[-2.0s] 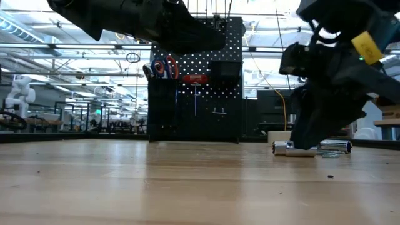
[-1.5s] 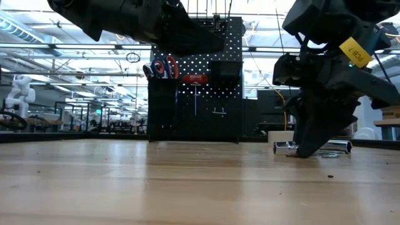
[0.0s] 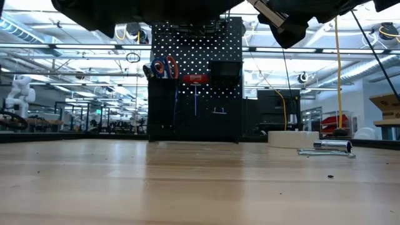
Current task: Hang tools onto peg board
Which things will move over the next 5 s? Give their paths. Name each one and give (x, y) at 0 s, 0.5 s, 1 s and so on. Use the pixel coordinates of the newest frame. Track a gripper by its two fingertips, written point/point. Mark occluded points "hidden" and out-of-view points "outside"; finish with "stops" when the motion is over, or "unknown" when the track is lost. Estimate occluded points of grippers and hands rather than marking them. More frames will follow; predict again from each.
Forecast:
chrome socket: (265, 9) (266, 8) (264, 9) (265, 13) (260, 19) (246, 30) hidden hidden hidden hidden hidden
robot's left gripper: outside outside outside outside (262, 13)/(263, 11) (248, 18)/(250, 20) (234, 31)/(236, 33) (226, 49)/(228, 51) (225, 47)/(230, 53) (225, 43)/(232, 49) (240, 32)/(246, 35)
robot's right gripper: (267, 10)/(261, 18) (262, 4)/(257, 12) (261, 6)/(255, 13) (261, 8)/(255, 17) (283, 10)/(271, 23) (294, 40)/(287, 49) (296, 47)/(289, 54) (295, 49)/(288, 56) (295, 49)/(288, 56) (302, 60)/(296, 66) (318, 92)/(315, 96)

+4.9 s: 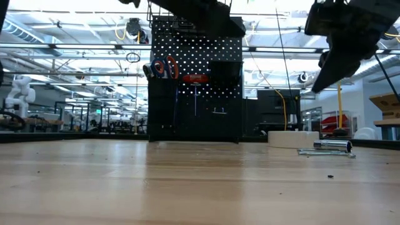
chrome socket: (333, 146) (333, 146) (333, 146) (333, 146) (311, 116) (296, 85) (281, 54) (272, 36) (273, 38) (272, 50) (260, 53)
robot's left gripper: (236, 29)/(242, 33) (239, 36)/(242, 33) (223, 28)/(227, 23) (223, 28)/(227, 23) (228, 18)/(227, 9) (237, 17)/(228, 22) (247, 16)/(238, 22) (271, 20)/(264, 25) (272, 23)/(267, 27) (270, 30)/(269, 32) (257, 55)/(257, 58)
robot's right gripper: (316, 85)/(314, 90) (337, 122)/(337, 122) (335, 141)/(339, 139) (340, 153)/(341, 152) (319, 123)/(319, 124) (287, 54)/(283, 61) (278, 41)/(271, 51) (273, 39)/(268, 50) (274, 41)/(268, 51) (275, 39)/(265, 56) (297, 71)/(285, 90)

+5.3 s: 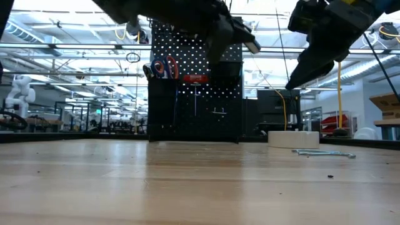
two-pronged metal peg hook: (311, 151) (311, 151) (311, 151) (311, 151) (311, 151) (311, 151) (312, 151) (313, 151) (314, 151) (295, 107) (277, 76)
robot's left gripper: (250, 35)/(252, 38) (238, 31)/(239, 34) (228, 44)/(230, 46) (228, 42)/(234, 49) (227, 39)/(233, 47) (253, 48)/(256, 53) (235, 10)/(234, 4) (218, 20)/(219, 16) (218, 20)/(219, 17) (221, 2)/outside (237, 45)/(241, 28)
robot's right gripper: (291, 78)/(287, 88) (303, 91)/(299, 98) (299, 91)/(296, 96) (299, 91)/(296, 96) (299, 91)/(297, 97) (325, 128)/(324, 129) (313, 131)/(314, 131) (312, 154)/(314, 152) (319, 162)/(319, 162) (288, 104)/(288, 104) (271, 70)/(271, 70)

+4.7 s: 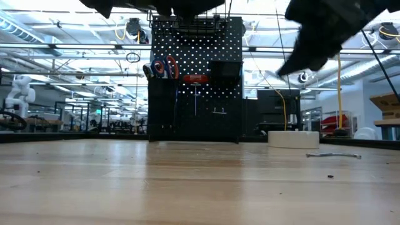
two-pronged metal peg hook: (281, 77) (275, 76) (275, 78) (274, 80) (274, 82) (273, 86) (272, 89) (266, 85) (253, 62) (230, 40) (217, 37)
robot's left gripper: outside (236, 74)/(242, 58) (253, 79)/(260, 62) (254, 79)/(262, 62) (260, 82)/(268, 66) (260, 86)/(268, 70) (262, 82)/(265, 77) (264, 80)/(264, 80) (259, 73)/(259, 73) (227, 24)/(227, 24) (215, 31)/(215, 31)
robot's right gripper: (278, 79)/(278, 79) (271, 71)/(271, 71) (274, 76)/(274, 76) (272, 76)/(272, 76) (271, 76)/(271, 76) (270, 83)/(270, 83) (270, 83)/(270, 83) (271, 84)/(271, 84) (293, 64)/(293, 67) (299, 61)/(299, 64) (297, 60)/(297, 63)

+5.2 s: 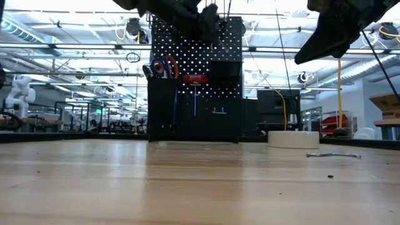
J-shaped metal peg hook: (333, 156) (333, 156) (333, 156) (333, 156) (333, 156) (333, 154) (331, 149) (323, 150) (314, 144) (306, 105) (287, 54)
robot's left gripper: (217, 39)/(217, 39) (226, 51)/(226, 51) (222, 54)/(224, 55) (220, 44)/(226, 46) (233, 31)/(239, 30) (231, 42)/(235, 38) (232, 43)/(235, 39) (232, 43)/(235, 40) (233, 41)/(236, 37) (234, 40)/(237, 35) (244, 24)/(242, 16)
robot's right gripper: (296, 60)/(296, 62) (295, 59)/(295, 62) (295, 59)/(295, 61) (296, 60)/(296, 63) (311, 88)/(310, 90) (335, 141)/(331, 140) (336, 159)/(331, 157) (327, 162)/(327, 162) (318, 160)/(318, 160) (307, 121)/(307, 121) (282, 64)/(282, 65)

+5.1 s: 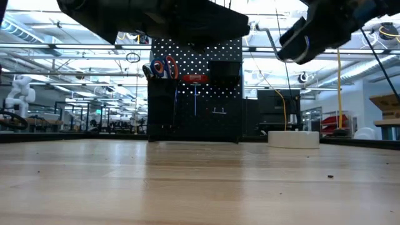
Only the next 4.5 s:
J-shaped metal peg hook: (283, 44) (274, 24) (265, 28) (260, 37) (249, 47) (238, 58) (232, 58) (227, 55) (223, 52) hidden
robot's left gripper: (247, 28)/(245, 20) (253, 30)/(254, 21) (254, 24)/(256, 15) (254, 27)/(255, 24) (254, 27)/(254, 27) (242, 51)/(242, 51) (237, 27)/(237, 27) (225, 39)/(225, 39) (226, 44)/(226, 44) (224, 50)/(226, 53)
robot's right gripper: (279, 58)/(279, 58) (267, 36)/(267, 36) (257, 45)/(257, 45) (255, 48)/(255, 48) (255, 44)/(253, 46) (277, 48)/(277, 51) (287, 64)/(289, 66) stops

